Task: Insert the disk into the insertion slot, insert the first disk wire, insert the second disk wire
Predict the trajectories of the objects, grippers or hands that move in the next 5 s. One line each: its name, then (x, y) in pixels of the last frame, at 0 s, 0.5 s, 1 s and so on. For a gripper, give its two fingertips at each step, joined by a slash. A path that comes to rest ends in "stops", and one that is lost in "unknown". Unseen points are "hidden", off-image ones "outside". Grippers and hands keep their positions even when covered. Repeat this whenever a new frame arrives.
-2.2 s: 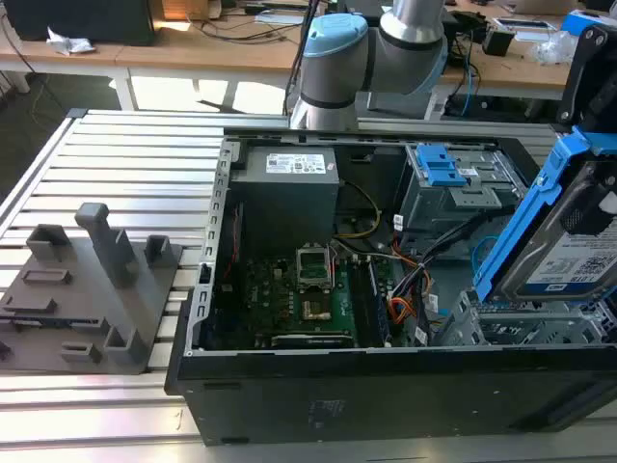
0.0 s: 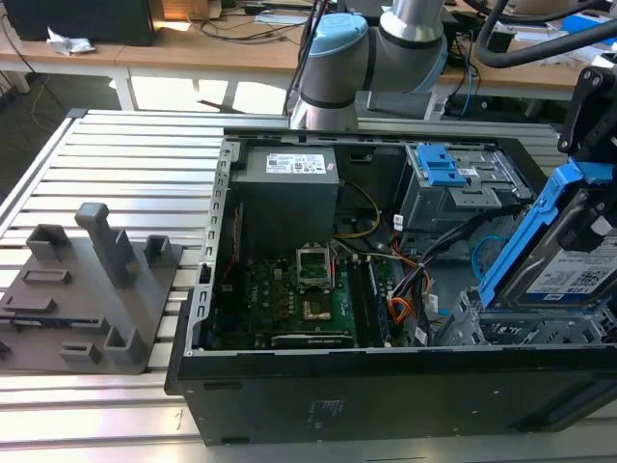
hard disk in blue caddy: (575, 244) (570, 248) (565, 252) (561, 255) (556, 260) (551, 265) (547, 270) (542, 275) (537, 281) (536, 282) (526, 295)
gripper: (550, 209)/(566, 235) (546, 211)/(561, 236) (539, 214)/(554, 239) (535, 216)/(549, 240) (532, 219)/(545, 243) (529, 224)/(542, 248) (523, 232)/(535, 256) (517, 240)/(529, 264) (511, 249)/(522, 272) stops

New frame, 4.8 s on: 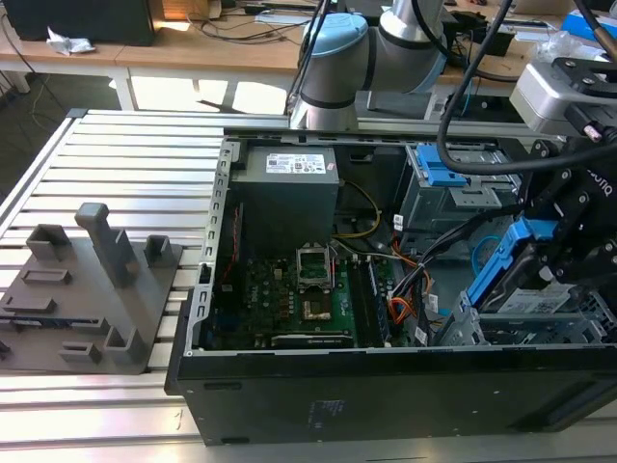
hard disk in blue caddy: (535, 284) (512, 312) (503, 323) stops
gripper: (509, 251)/(520, 275) (508, 248)/(522, 278) (509, 252)/(520, 275) (514, 264)/(514, 264) (514, 264)/(514, 264) (513, 264)/(514, 265) (532, 263)/(532, 263) (555, 248)/(555, 248) (549, 242)/(549, 242) (535, 241)/(535, 242) (534, 239)/(536, 245)

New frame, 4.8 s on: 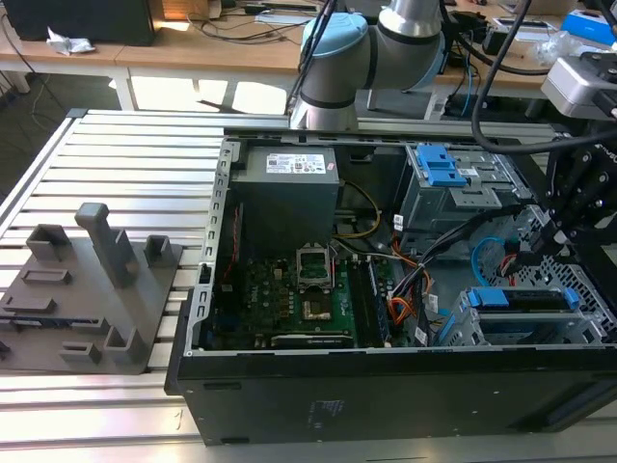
multicoloured power wire with black connector: (516, 264) (516, 264) (516, 264) (516, 264) (516, 264) (516, 264) (516, 264) (516, 265) (519, 268) (524, 274) (527, 278)
gripper: (535, 241)/(535, 242) (532, 235)/(540, 251) (520, 241)/(527, 256) (518, 243)/(525, 258) (519, 244)/(526, 259) (521, 249)/(524, 255) (522, 249)/(524, 255) (522, 249)/(525, 255) (529, 251)/(532, 256) (536, 262)/(539, 268) (540, 270)/(544, 276)

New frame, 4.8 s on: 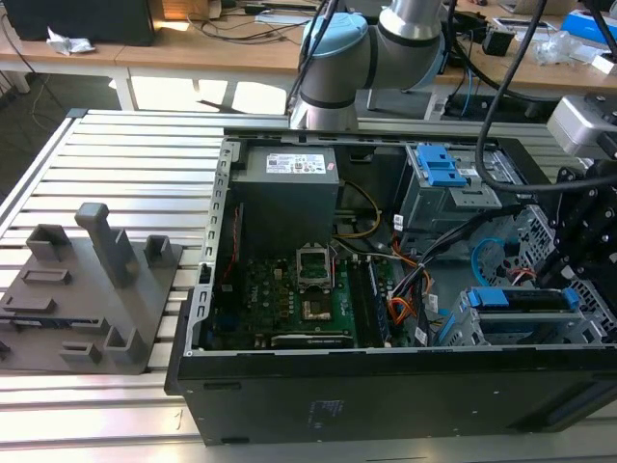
gripper: (540, 269)/(543, 275) (540, 272)/(543, 278) (537, 272)/(540, 279) (536, 275)/(539, 281) (535, 275)/(538, 282) (535, 277)/(538, 283) (536, 277)/(539, 283) (534, 278)/(537, 284) (533, 280)/(536, 286) (532, 277)/(537, 289) (536, 271)/(542, 284)

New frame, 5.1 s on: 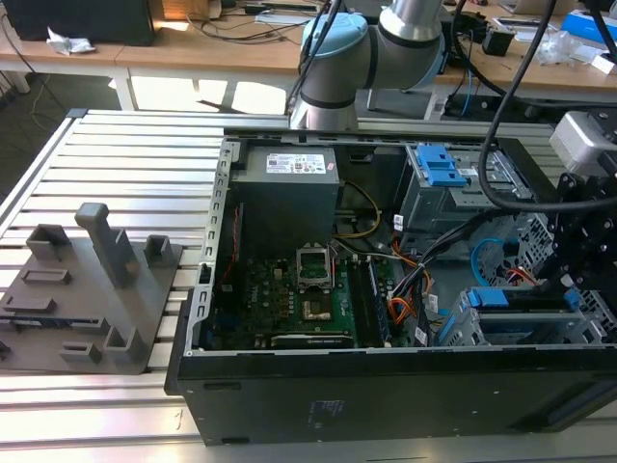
gripper: (537, 270)/(543, 282) (538, 269)/(544, 281) (543, 272)/(543, 273) (551, 263)/(552, 263) (552, 262)/(552, 263) (552, 262)/(552, 262) (552, 262)/(552, 263) (552, 262)/(552, 263) (551, 262)/(552, 263) (546, 253)/(557, 270) (531, 233)/(541, 249)

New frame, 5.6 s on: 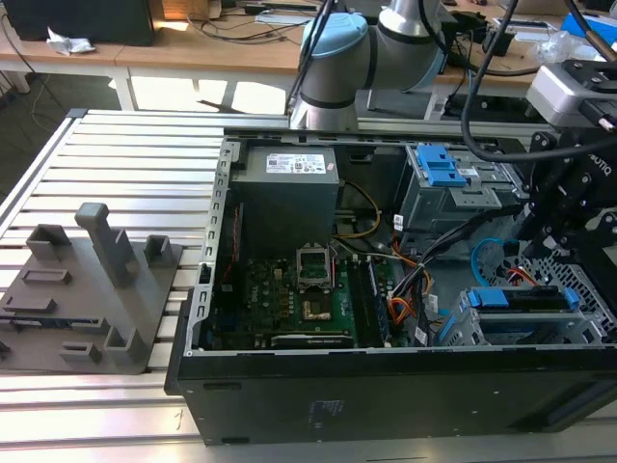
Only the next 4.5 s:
blue SATA data wire: (489, 253) (489, 253) (489, 253) (488, 253) (487, 253) (487, 254) (488, 258) (491, 265) stops
gripper: (516, 232)/(526, 247) (512, 229)/(521, 245) (501, 230)/(511, 245) (493, 234)/(503, 249) (496, 240)/(500, 245) (497, 241)/(500, 245) (503, 253)/(506, 258) (509, 266)/(513, 272) stops

